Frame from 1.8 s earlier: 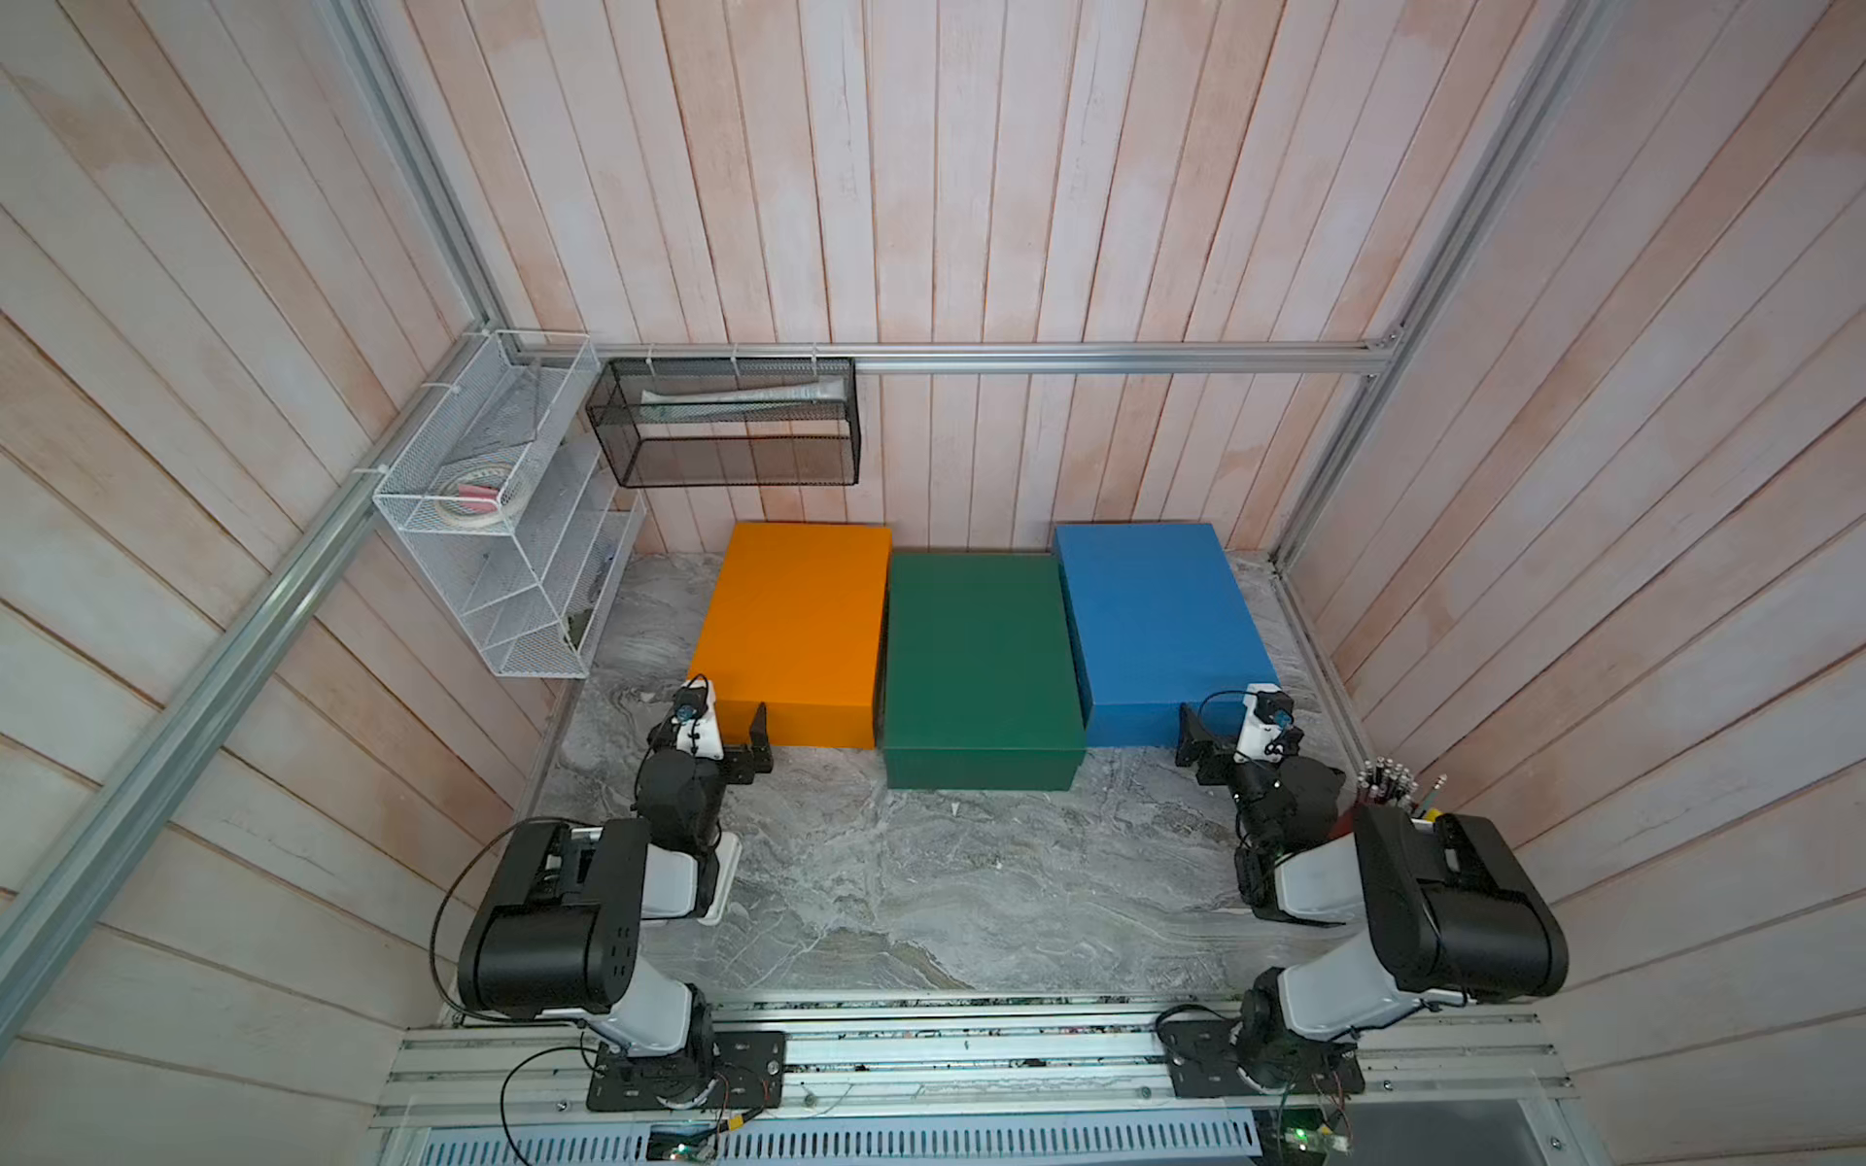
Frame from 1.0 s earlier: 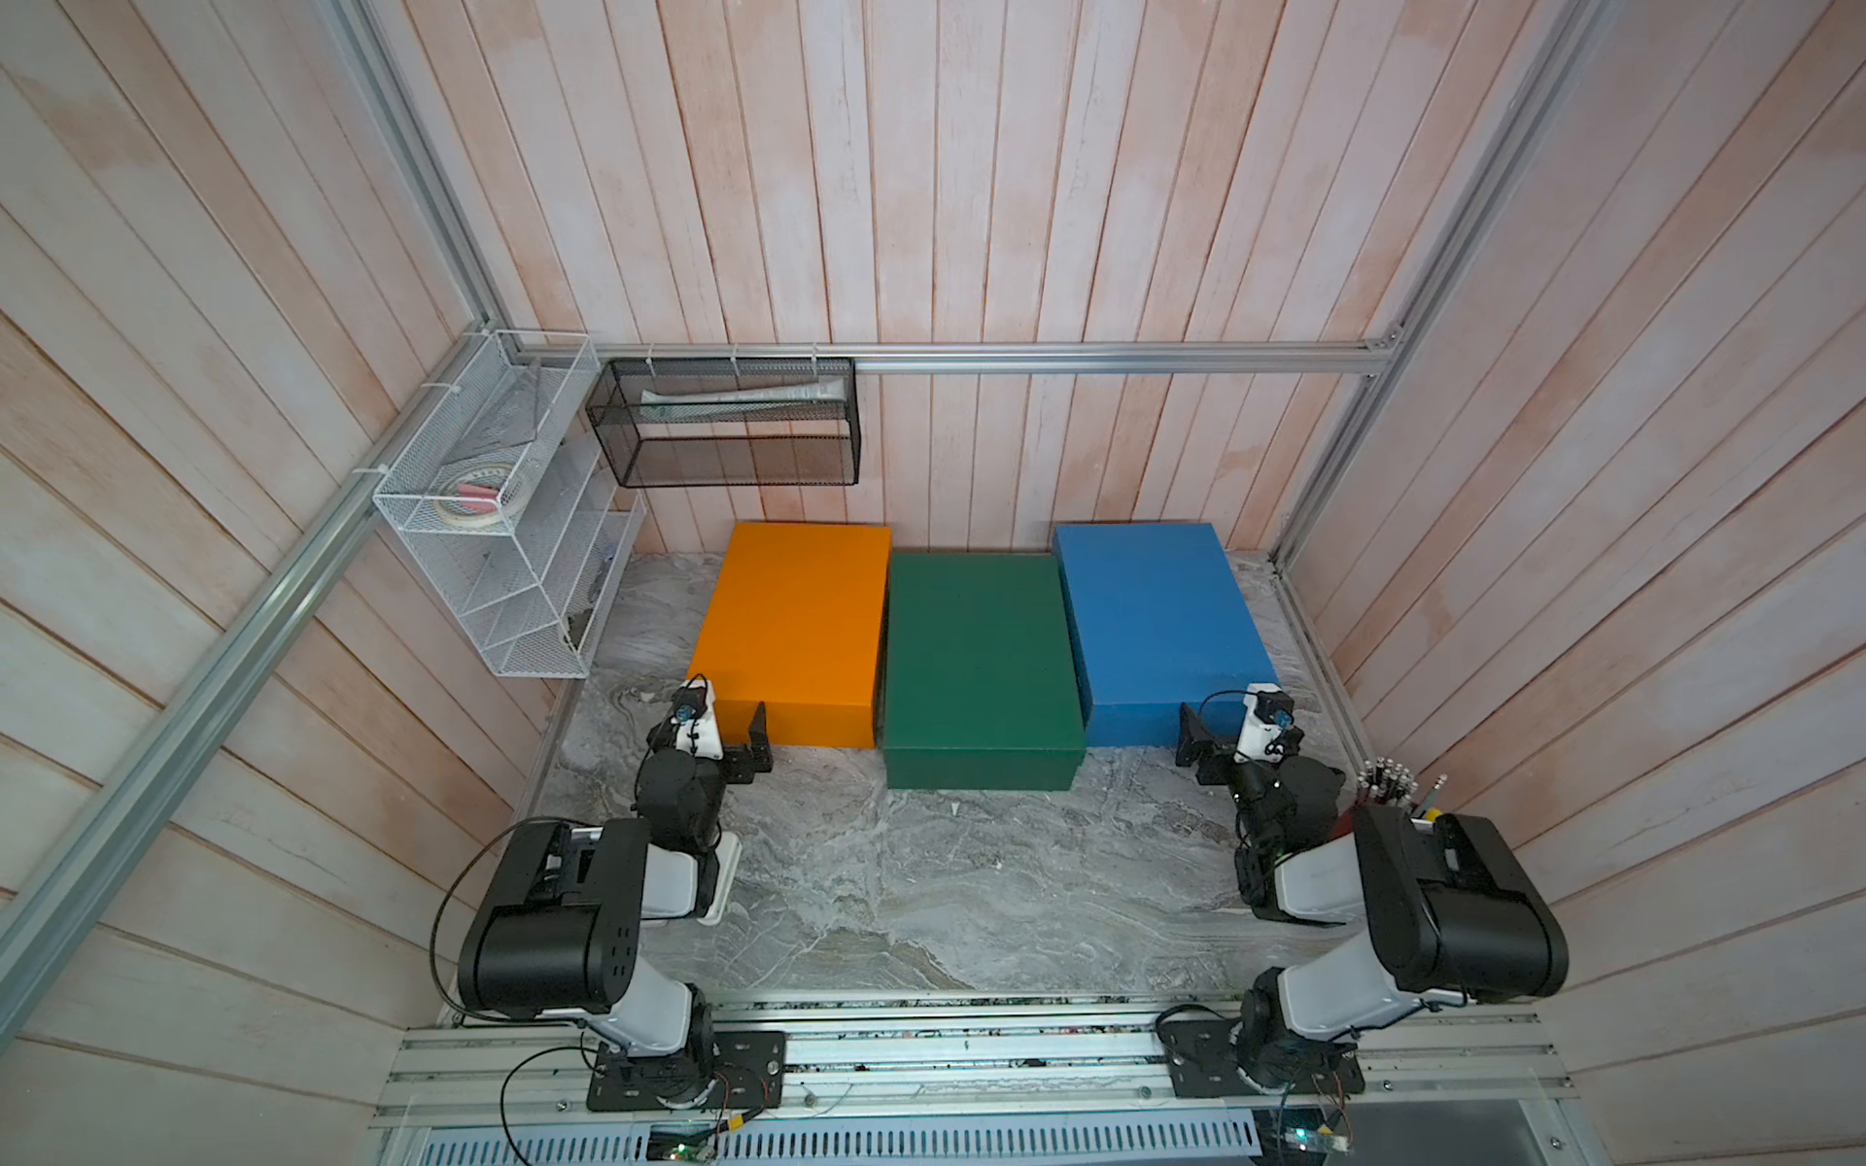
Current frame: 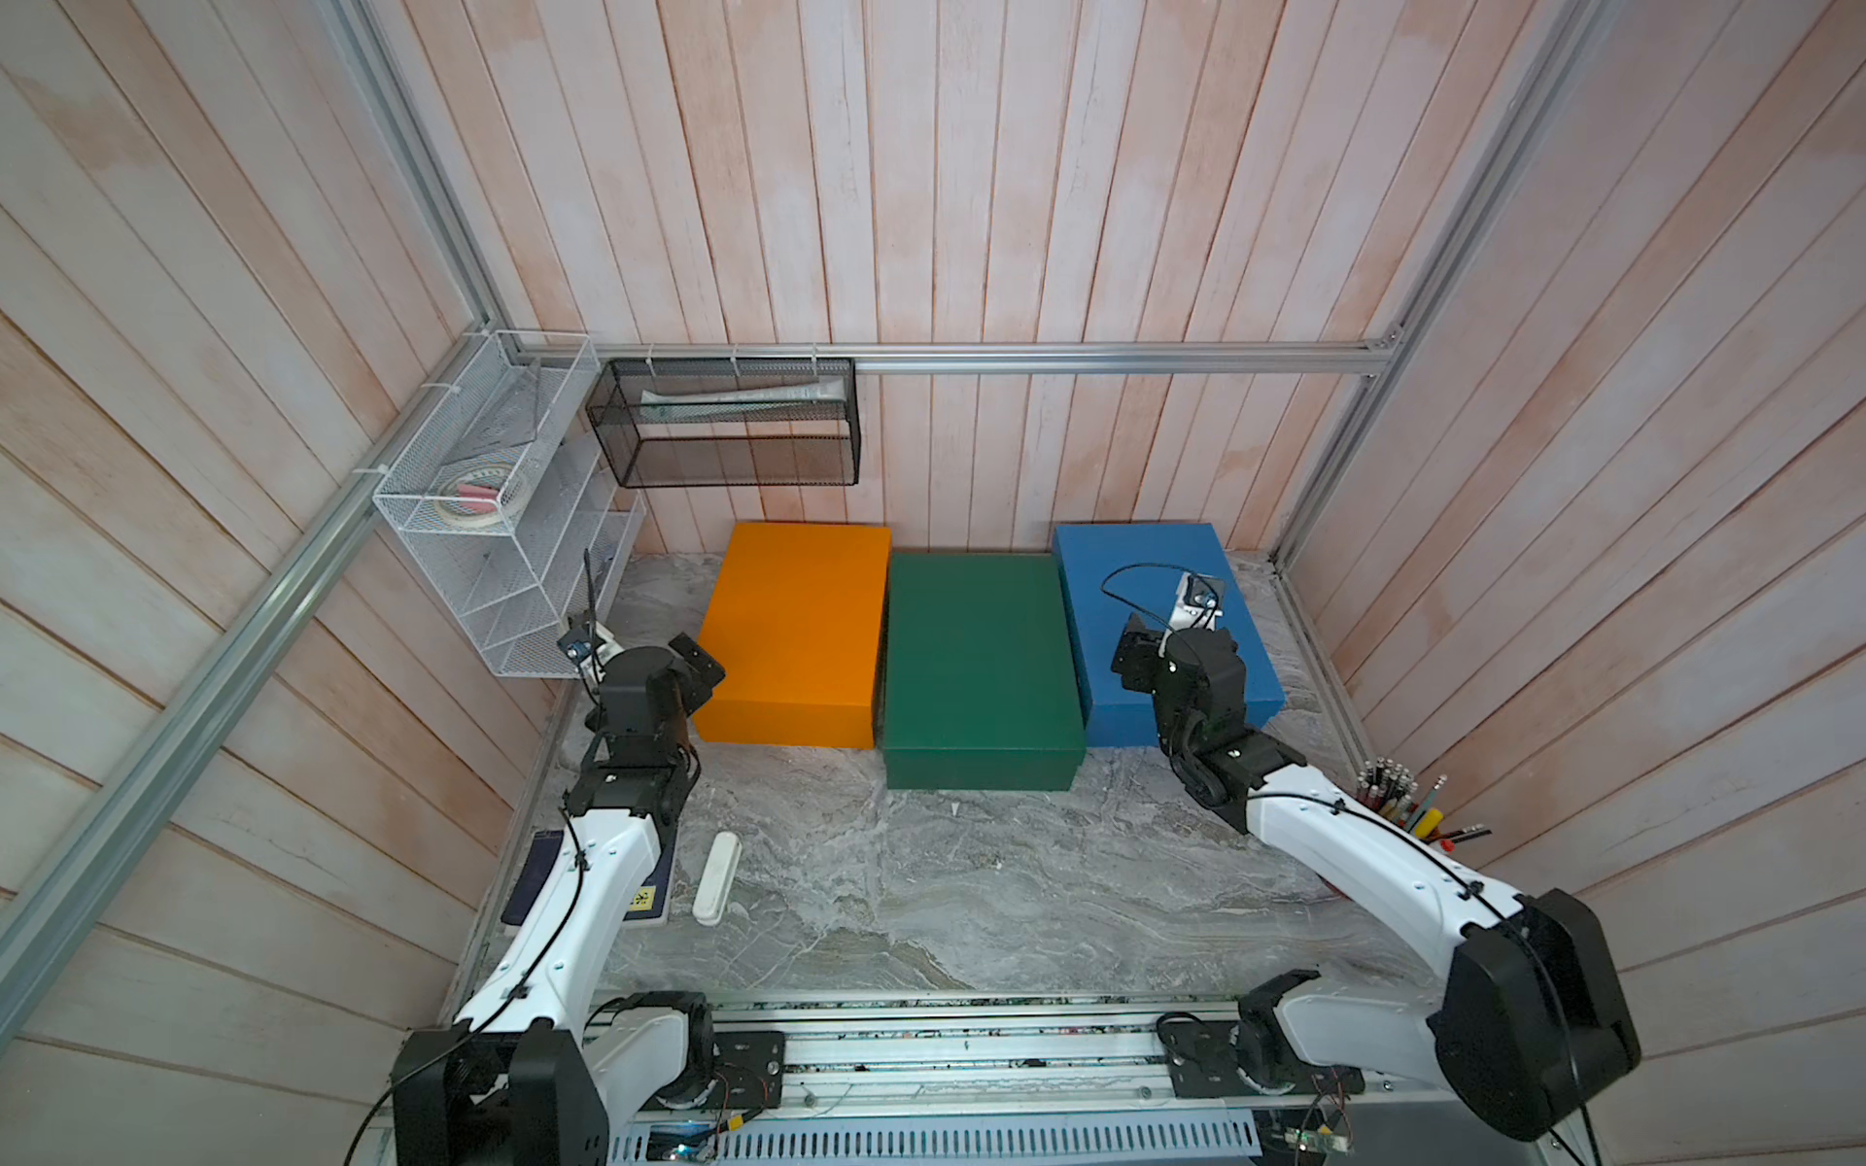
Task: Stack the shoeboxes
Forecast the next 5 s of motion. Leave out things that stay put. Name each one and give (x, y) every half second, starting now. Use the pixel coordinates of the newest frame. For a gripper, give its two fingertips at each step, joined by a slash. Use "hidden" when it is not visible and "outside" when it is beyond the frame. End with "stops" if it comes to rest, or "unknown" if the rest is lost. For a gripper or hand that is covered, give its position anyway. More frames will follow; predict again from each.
robot's left gripper: (627, 690)/(686, 639) (735, 654)/(794, 624) (829, 703)/(889, 678) (858, 730)/(914, 705) (874, 739)/(926, 711) (885, 745)/(935, 716) (878, 745)/(930, 717) (880, 767)/(933, 740) (883, 785)/(937, 757) stops
robot's right gripper: (1135, 616)/(1199, 626) (1068, 575)/(1114, 576) (1043, 644)/(1084, 652) (1041, 676)/(1079, 688) (1050, 690)/(1087, 706) (1035, 700)/(1072, 716) (1023, 698)/(1062, 716) (1031, 737)/(1070, 760) stops

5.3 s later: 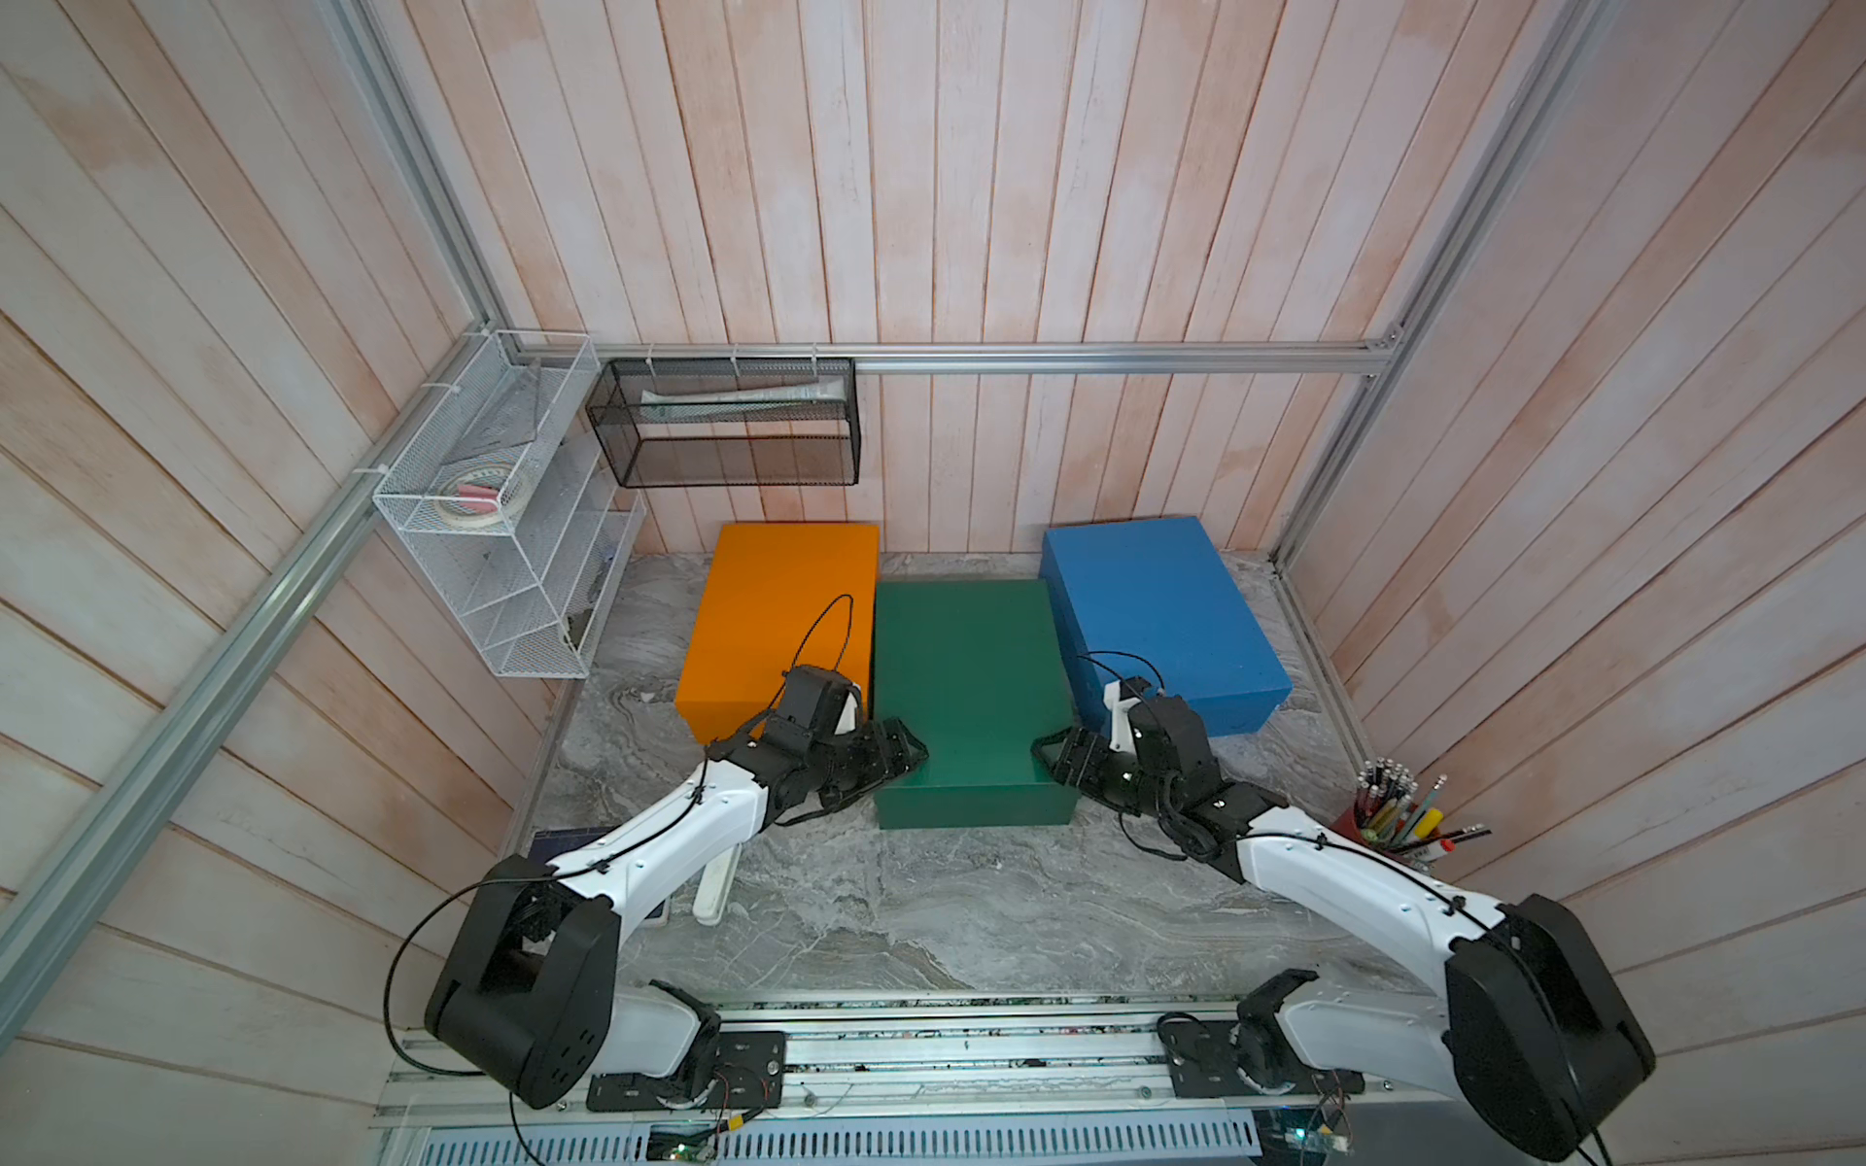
green shoebox: (971, 697) (974, 690) (972, 686) (973, 664) (991, 619) (1069, 582) (1139, 577) (1166, 585) stops
robot's left gripper: (880, 780)/(928, 753) (883, 768)/(932, 742) (884, 758)/(931, 733) (883, 743)/(931, 719) (888, 695)/(937, 671) (958, 648)/(1005, 628) (1045, 609)/(1091, 592) (1059, 599)/(1104, 581) (1061, 628)/(1116, 608) (1052, 614)/(1106, 593) (1011, 600)/(1057, 576)
robot's right gripper: (1035, 745)/(1071, 764) (1039, 733)/(1077, 751) (1040, 717)/(1074, 735) (1040, 704)/(1073, 720) (1052, 657)/(1085, 672) (1133, 629)/(1165, 647) (1220, 627)/(1249, 651) (1215, 634)/(1251, 664) (1228, 635)/(1268, 672) (1276, 623)/(1311, 661) (1338, 618)/(1342, 623)

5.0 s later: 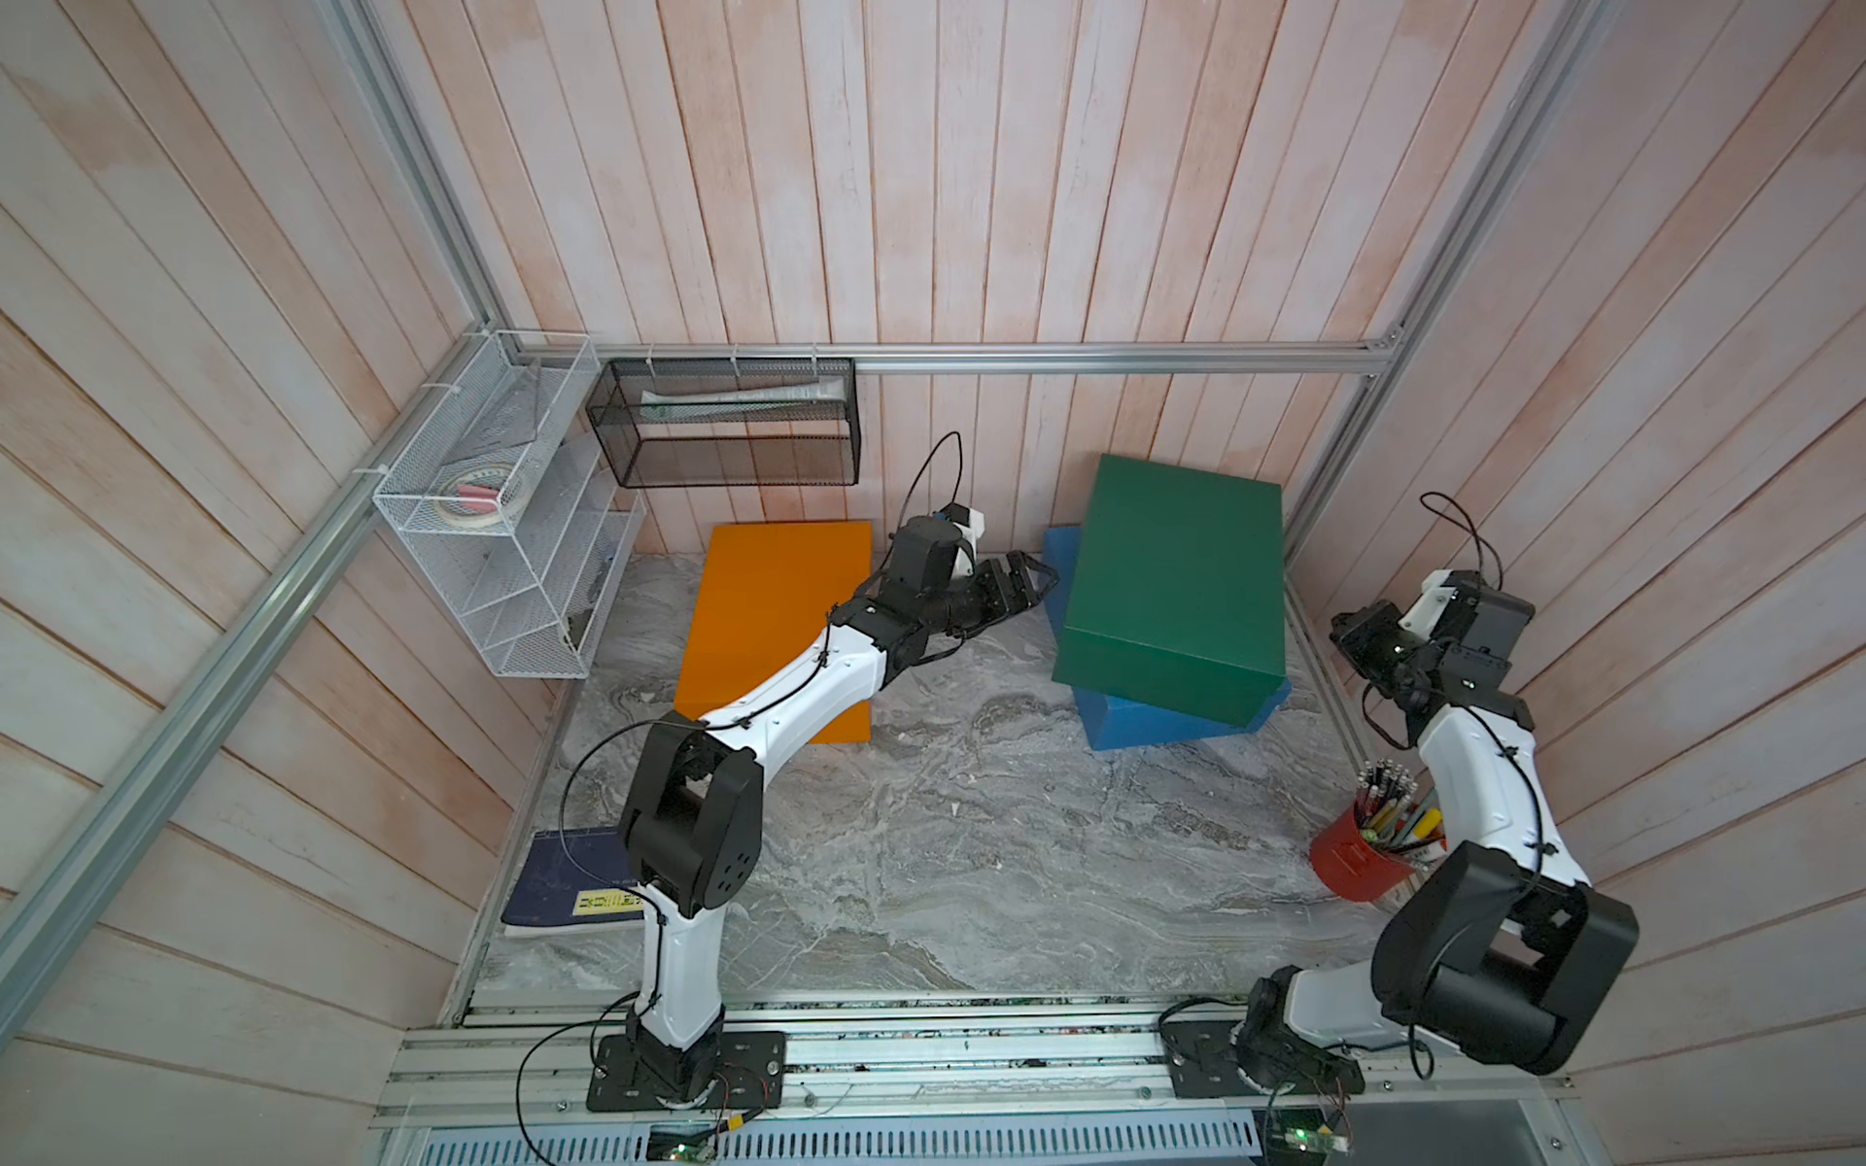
green shoebox: (1172, 589) (1166, 589) (1160, 589) (1149, 592) (1130, 602) (1132, 602) (1125, 605) (1094, 616) (1090, 585) stops
blue shoebox: (1157, 630) (1154, 631) (1151, 632) (1143, 634) (1123, 638) (1120, 638) (1109, 641) (1084, 646) stops
robot's left gripper: (1011, 600)/(1057, 576) (1010, 607)/(1046, 586) (1000, 608)/(1037, 582) (1001, 620)/(1036, 592) (982, 645)/(1017, 615) (995, 601)/(1031, 573) (980, 623)/(1016, 594) (948, 633)/(985, 602) (950, 611)/(988, 579) (957, 609)/(994, 577) (951, 623)/(994, 588)
robot's right gripper: (1338, 618)/(1342, 623) (1334, 629)/(1335, 630) (1286, 619)/(1286, 620) (1237, 630)/(1238, 631) (1210, 658)/(1211, 659) (1224, 606)/(1225, 606) (1190, 600)/(1191, 600) (1160, 632)/(1161, 632) (1172, 585)/(1173, 586) (1171, 588)/(1172, 589) (1165, 597)/(1172, 602)

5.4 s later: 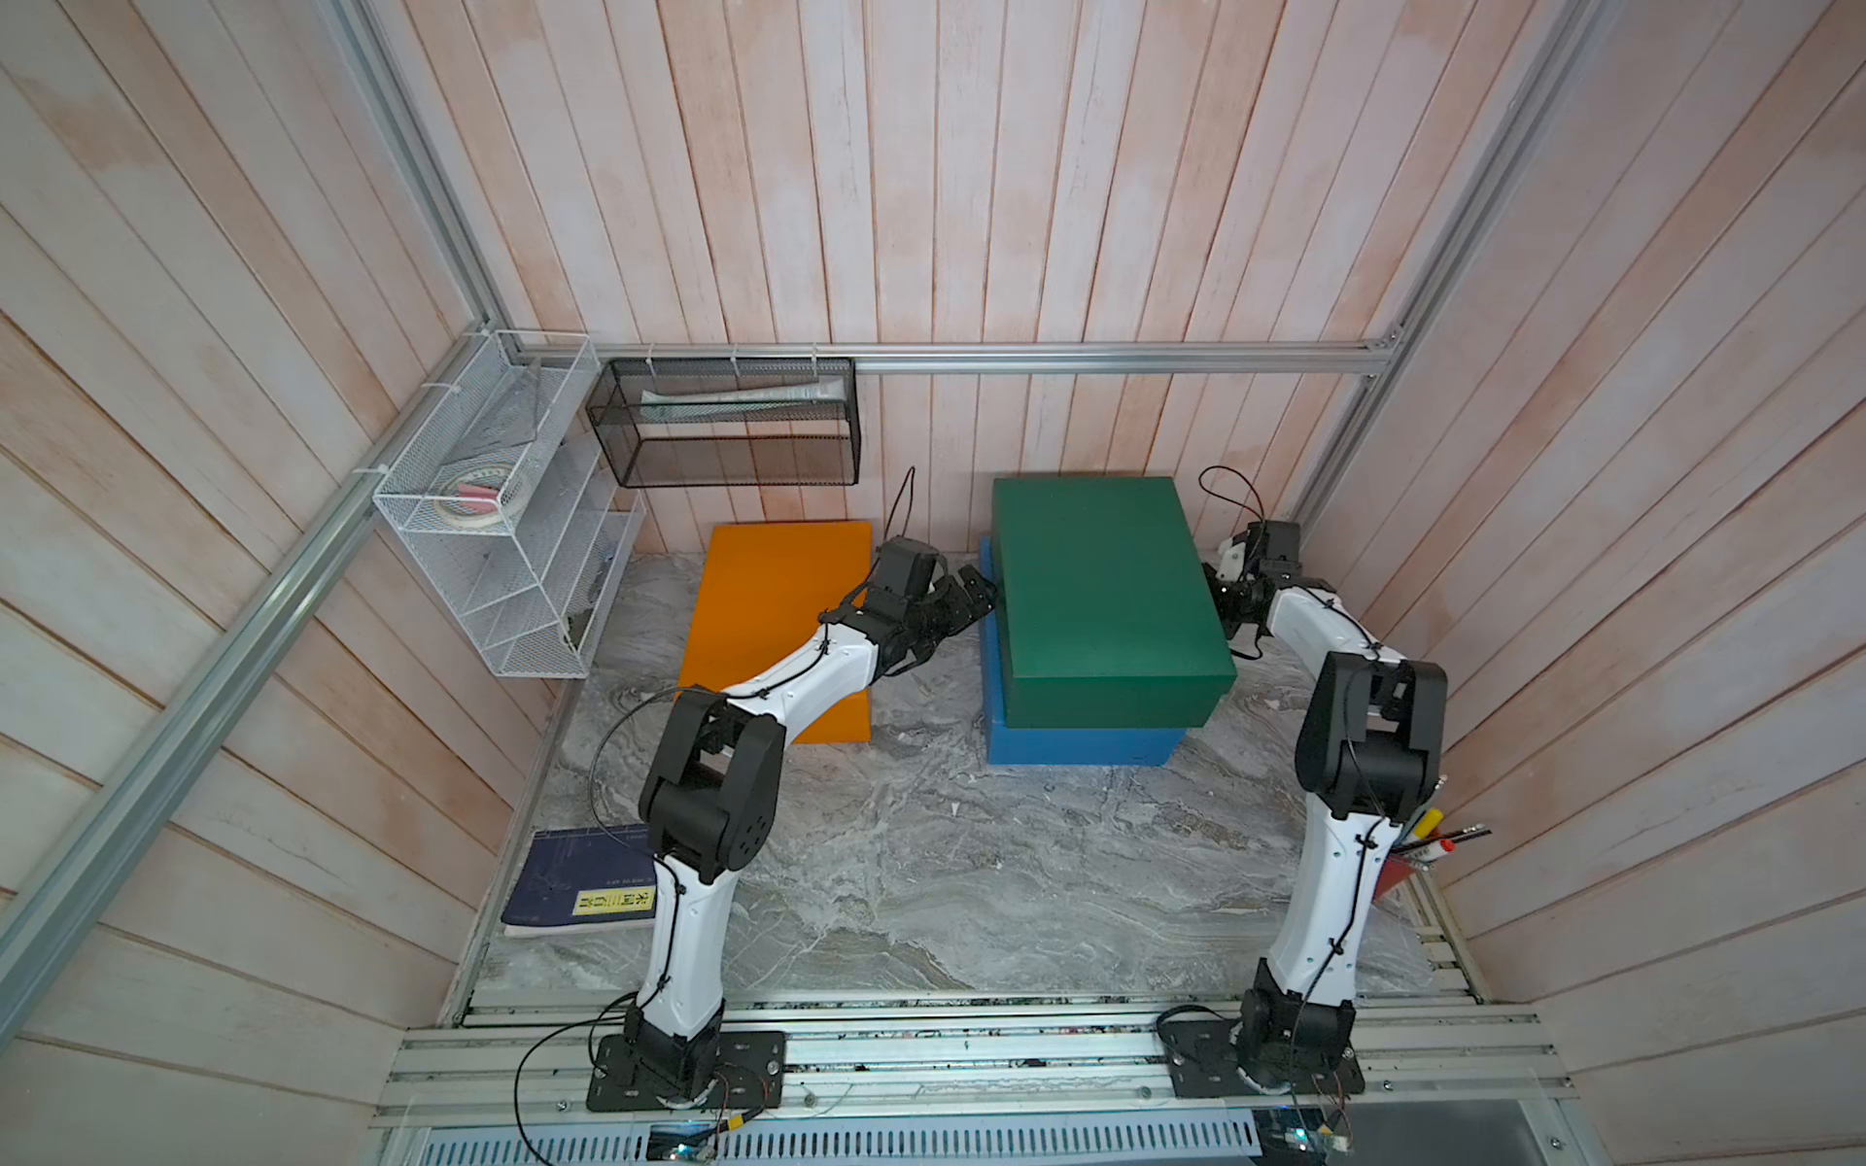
robot's left gripper: (948, 625)/(996, 590) (931, 608)/(979, 572) (921, 611)/(968, 575) (944, 621)/(984, 582) (956, 624)/(992, 584) (946, 635)/(984, 592) (911, 599)/(954, 556) (858, 556)/(915, 518) (727, 595)/(792, 551) (692, 628)/(751, 580) (687, 660)/(744, 613)
robot's right gripper: (1165, 596)/(1177, 607) (1174, 596)/(1192, 613) (1225, 594)/(1243, 612) (1181, 605)/(1199, 620) (1185, 584)/(1203, 599) (1183, 575)/(1201, 591) (1241, 566)/(1263, 585) (1217, 525)/(1248, 539) (999, 475)/(1051, 469) (868, 588)/(915, 574) (815, 644)/(863, 632)

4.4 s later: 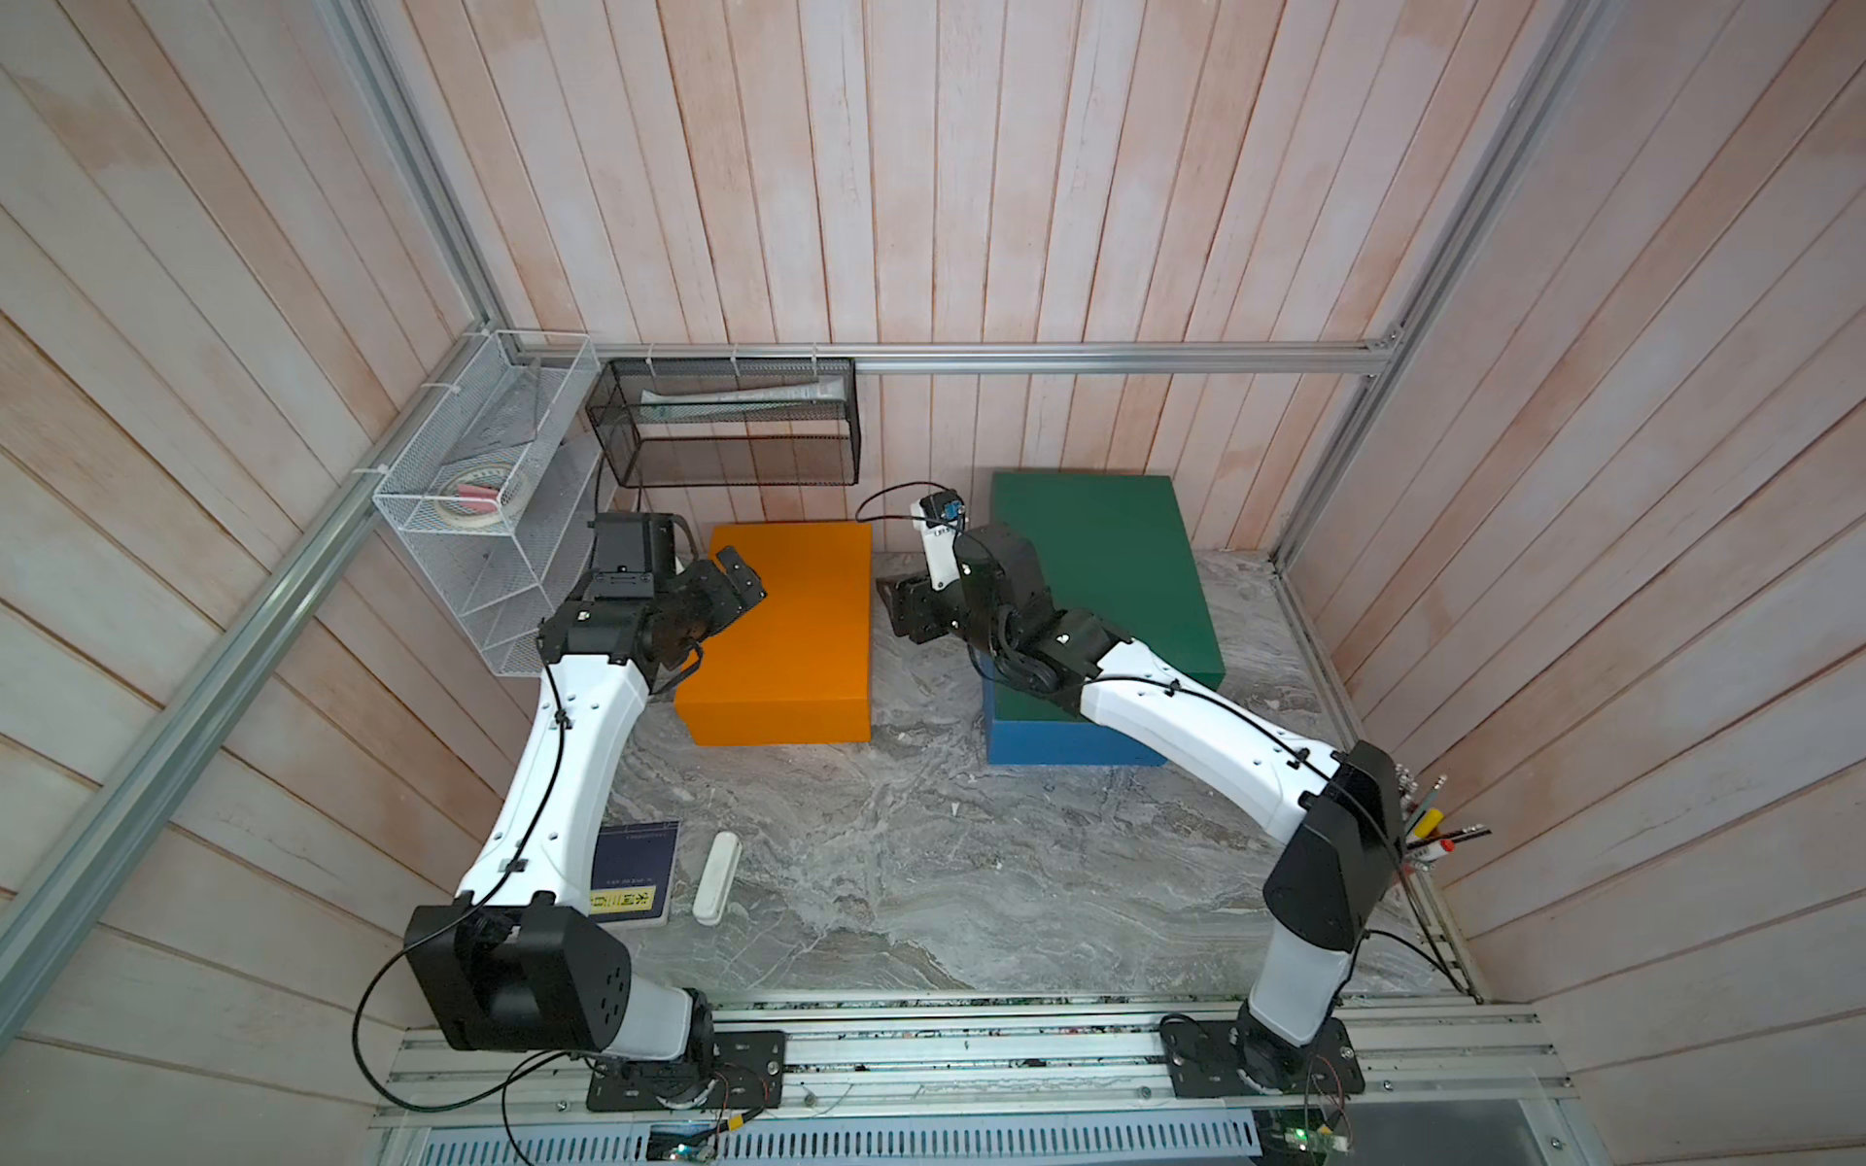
robot's left gripper: (696, 625)/(756, 578) (693, 656)/(750, 610) (669, 666)/(726, 620) (664, 694)/(716, 646) (677, 701)/(722, 651) (683, 700)/(725, 649) (683, 700)/(725, 649) (684, 699)/(725, 649) (682, 705)/(724, 653) (675, 696)/(718, 641) (675, 723)/(721, 669)
robot's right gripper: (879, 581)/(928, 565) (825, 628)/(874, 616) (807, 660)/(856, 653) (833, 668)/(878, 671) (825, 673)/(869, 678) (822, 672)/(865, 678) (815, 669)/(864, 676) (811, 661)/(858, 668) (811, 659)/(857, 665) (813, 662)/(861, 664) (816, 679)/(864, 681)

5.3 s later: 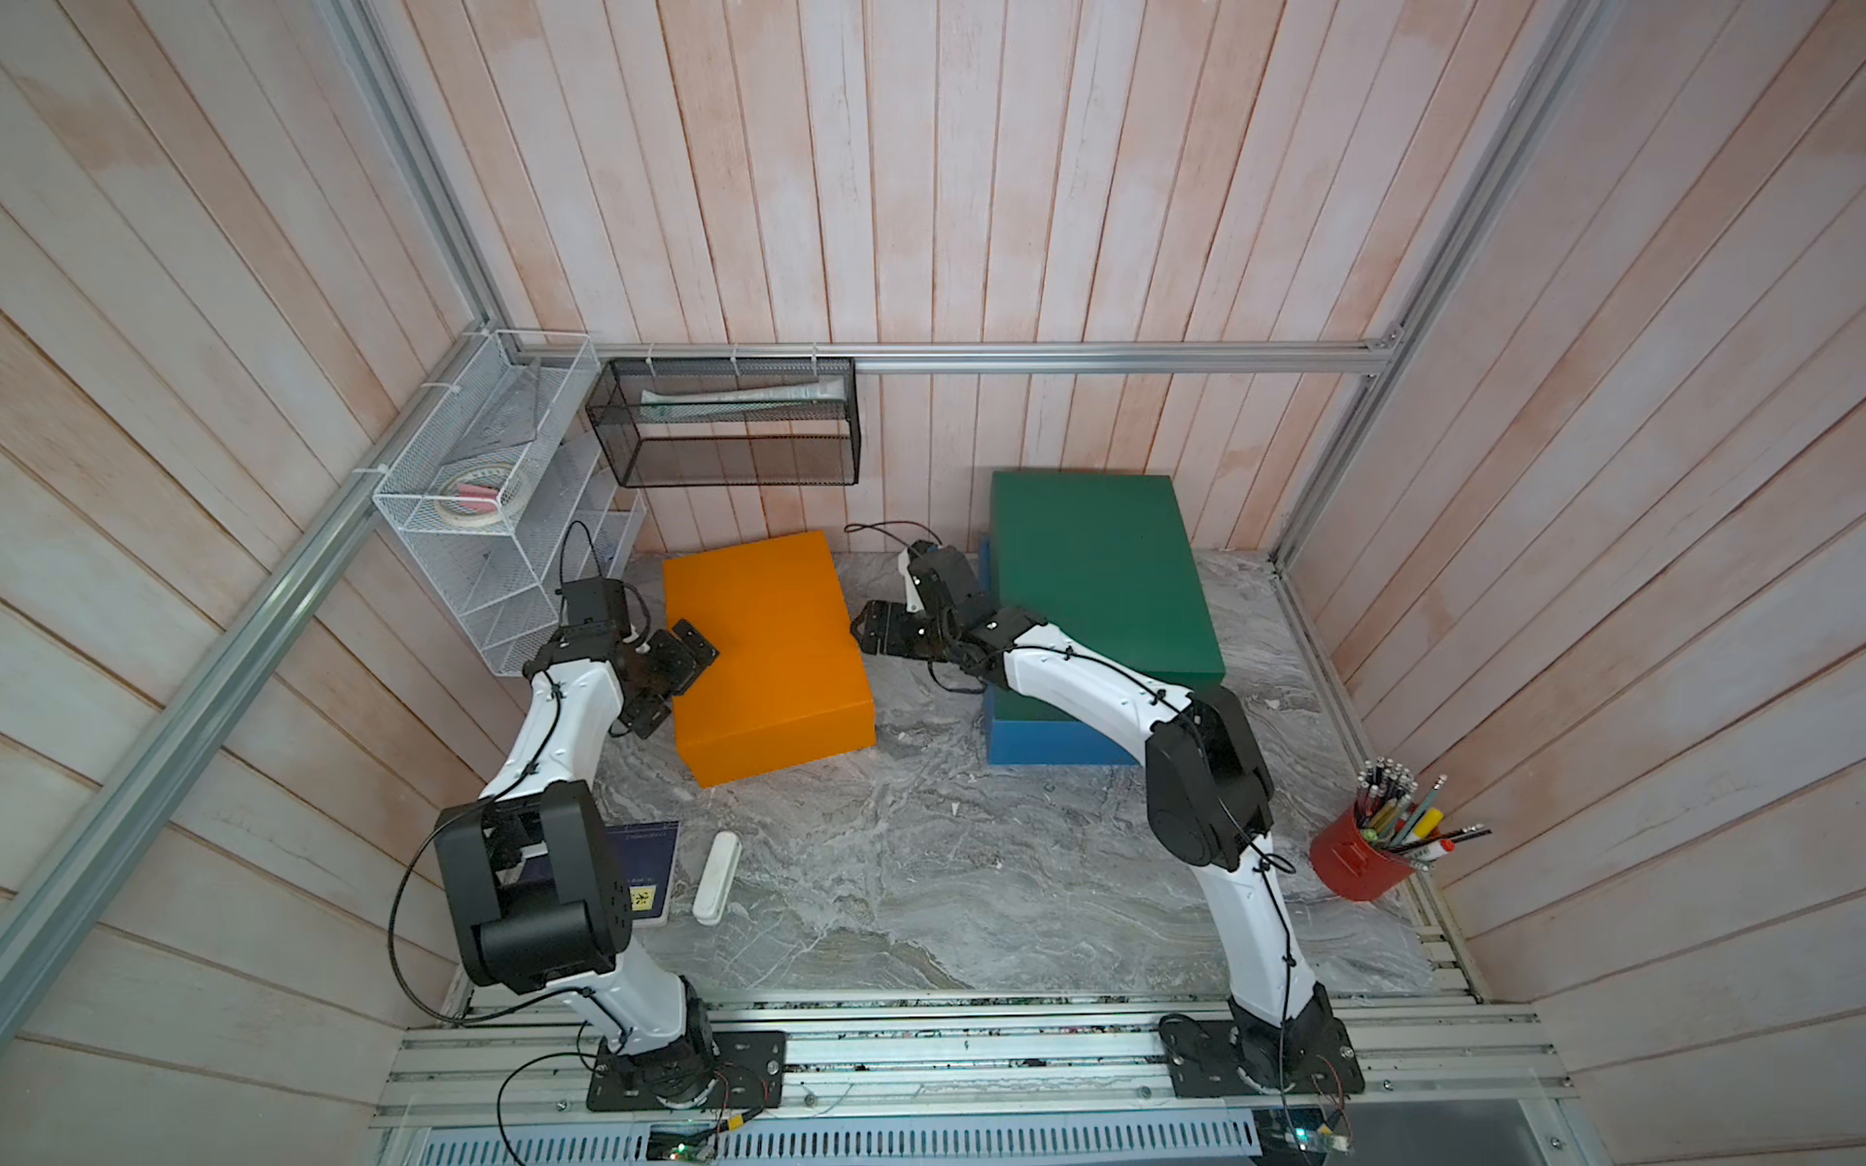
robot's left gripper: (668, 708)/(714, 654) (664, 687)/(707, 635) (676, 678)/(716, 627) (684, 687)/(723, 636) (691, 665)/(731, 616) (696, 669)/(736, 621) (697, 667)/(732, 624) (690, 651)/(726, 606) (674, 624)/(712, 574) (667, 626)/(705, 574) (681, 631)/(721, 581)
robot's right gripper: (850, 628)/(899, 634) (829, 607)/(875, 614) (815, 630)/(862, 636) (815, 680)/(862, 686) (826, 658)/(871, 667) (817, 640)/(861, 649) (822, 643)/(861, 651) (822, 625)/(862, 633) (816, 601)/(858, 608) (819, 627)/(863, 632) (835, 633)/(881, 638)

